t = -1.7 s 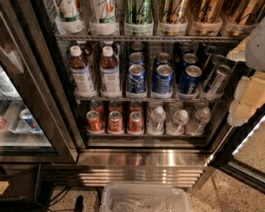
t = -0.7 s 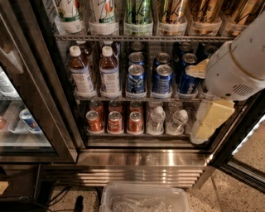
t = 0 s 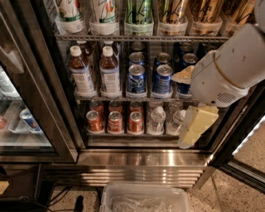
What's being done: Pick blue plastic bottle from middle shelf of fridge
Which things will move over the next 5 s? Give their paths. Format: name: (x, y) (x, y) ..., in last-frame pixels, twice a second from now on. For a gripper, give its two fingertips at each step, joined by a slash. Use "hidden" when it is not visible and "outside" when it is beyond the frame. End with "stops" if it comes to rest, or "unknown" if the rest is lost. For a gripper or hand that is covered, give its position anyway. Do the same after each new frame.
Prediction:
robot gripper: (182, 147)/(172, 78) (169, 150)/(166, 84) (146, 143)/(156, 85) (129, 130)/(148, 79) (121, 126)/(145, 77) (116, 126)/(144, 78) (109, 125)/(143, 82) (103, 126)/(142, 85) (96, 128)/(136, 88) (89, 128)/(131, 90) (82, 125)/(127, 89)

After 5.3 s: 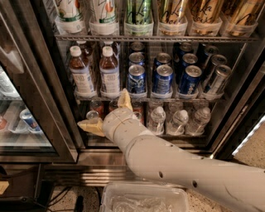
robot gripper: (78, 124)/(125, 89) (82, 121)/(130, 90) (84, 120)/(132, 91) (84, 111)/(128, 87) (85, 102)/(123, 83) (87, 97)/(122, 78) (91, 93)/(120, 77) (91, 91)/(121, 76) (92, 89)/(122, 76) (92, 87)/(122, 75) (93, 84)/(122, 75)

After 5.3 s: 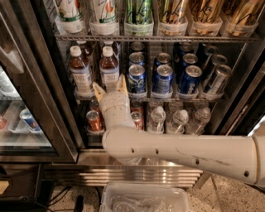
robot gripper: (94, 83)/(122, 75) (96, 81)/(122, 74) (98, 80)/(122, 73) (98, 79)/(121, 73) (99, 79)/(121, 73) (99, 79)/(121, 73) (99, 79)/(122, 74) (100, 79)/(123, 75) (99, 77)/(122, 73) (97, 75)/(122, 70) (97, 73)/(122, 69)

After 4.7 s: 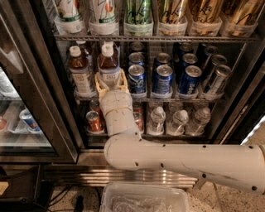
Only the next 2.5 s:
plastic tea bottle with blue label: (109, 70) (110, 72) (111, 79) (112, 81) stops
robot gripper: (97, 74)/(122, 70) (97, 76)/(123, 71) (98, 83)/(125, 78) (98, 86)/(125, 80) stops

